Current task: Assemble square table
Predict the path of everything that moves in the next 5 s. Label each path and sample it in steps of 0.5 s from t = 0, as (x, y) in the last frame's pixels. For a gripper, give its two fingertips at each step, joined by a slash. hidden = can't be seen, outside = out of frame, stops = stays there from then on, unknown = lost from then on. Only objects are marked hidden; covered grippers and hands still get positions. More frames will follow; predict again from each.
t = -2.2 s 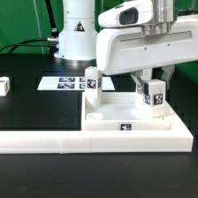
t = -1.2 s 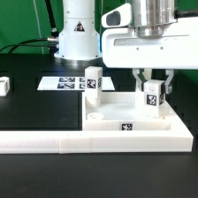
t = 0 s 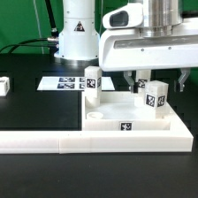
white table leg: (156, 101) (156, 101) (156, 101) (154, 101) stops
gripper: (138, 92)/(174, 91) (139, 93)/(173, 89) (139, 96)/(167, 91) (144, 96)/(159, 92) (143, 96)/(155, 93) (143, 94)/(159, 93) (146, 93)/(161, 94) (147, 92)/(162, 94) (134, 94)/(170, 93) (135, 95)/(168, 91) (139, 96)/(165, 90)

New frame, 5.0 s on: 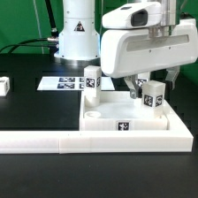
white square tabletop: (123, 112) (122, 112) (123, 112) (122, 111) (116, 110) (114, 110) stops
white table leg: (153, 100) (153, 100) (154, 100) (151, 100) (145, 101) (142, 100) stops
white table leg: (93, 83) (93, 83) (93, 83) (94, 82) (97, 81) stops
white table leg: (142, 84) (142, 84) (143, 83) (144, 83) (146, 84) stops
gripper: (139, 96)/(165, 90) (146, 95)/(157, 92) (145, 94)/(160, 92) (145, 92)/(161, 93) (135, 92)/(150, 94) (123, 80)/(156, 82) (100, 74)/(135, 74) (97, 73)/(132, 73) (68, 76)/(102, 75) (48, 76)/(82, 76) (10, 75)/(43, 75)

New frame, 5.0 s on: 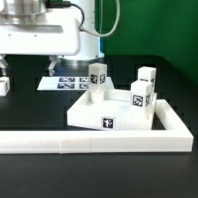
gripper: (10, 75)/(43, 75) outside/(26, 75) outside/(11, 77) outside/(8, 77) outside/(8, 79) outside/(6, 79) outside/(7, 79) outside/(12, 81) outside/(14, 82) outside/(14, 84) outside/(8, 84)

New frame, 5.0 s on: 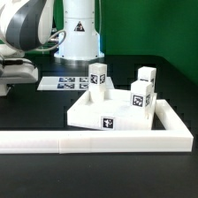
white table leg: (2, 86) (12, 79) (18, 72) (24, 67) (28, 63) (33, 62) (46, 65) (60, 67) (68, 69) (71, 70) (73, 71)
gripper: outside/(8, 84) (5, 80)/(16, 79) (17, 65)/(30, 64) (15, 71)/(27, 71) (24, 65)/(38, 65) (22, 68)/(36, 67) (41, 70)/(56, 69) (48, 71)/(62, 70) (61, 74)/(75, 73) (66, 74)/(81, 73) (64, 75)/(80, 75)

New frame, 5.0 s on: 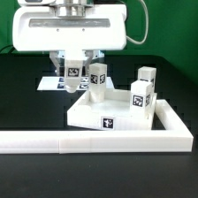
white table leg: (98, 80) (98, 80) (98, 80) (98, 80) (98, 80) (98, 80) (98, 80) (98, 80) (98, 80) (96, 80) (93, 80)
white table leg: (73, 71) (79, 71) (77, 73) (76, 78) (67, 78) (75, 78) (76, 77) (78, 82) (88, 85) (86, 88) (83, 92)
gripper: (64, 75)/(80, 75) (69, 77)/(85, 76) (69, 77)/(85, 77) (68, 84)/(84, 83) (61, 82)/(77, 83) (68, 82)/(84, 83) (68, 81)/(84, 82) (70, 87)/(85, 87) (79, 88)/(94, 89) (77, 91)/(91, 92) (74, 95)/(89, 96)

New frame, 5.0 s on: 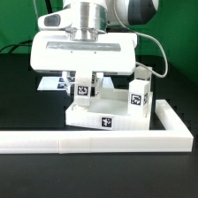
white square tabletop: (111, 109) (108, 109) (108, 109) (105, 108) (103, 108) (101, 108) stops
white table leg: (139, 99) (136, 99) (136, 99) (134, 98) (132, 98) stops
white table leg: (93, 80) (91, 80) (89, 80) (86, 80) (82, 80) (79, 80) stops
white table leg: (143, 83) (140, 83) (139, 83) (135, 82) (131, 82) (127, 81) stops
white table leg: (83, 92) (80, 91) (80, 92) (79, 92) (77, 92) (75, 92) (72, 93) (72, 93) (72, 93) (75, 93) (76, 93)
gripper: (74, 95)/(89, 96) (72, 95)/(87, 96) (71, 96)/(86, 96) (67, 97)/(82, 97) (64, 97)/(79, 97) (54, 93)/(85, 92) (53, 80)/(88, 79) (56, 82)/(91, 80) (58, 86)/(93, 80) (63, 89)/(96, 80) (60, 91)/(92, 81)

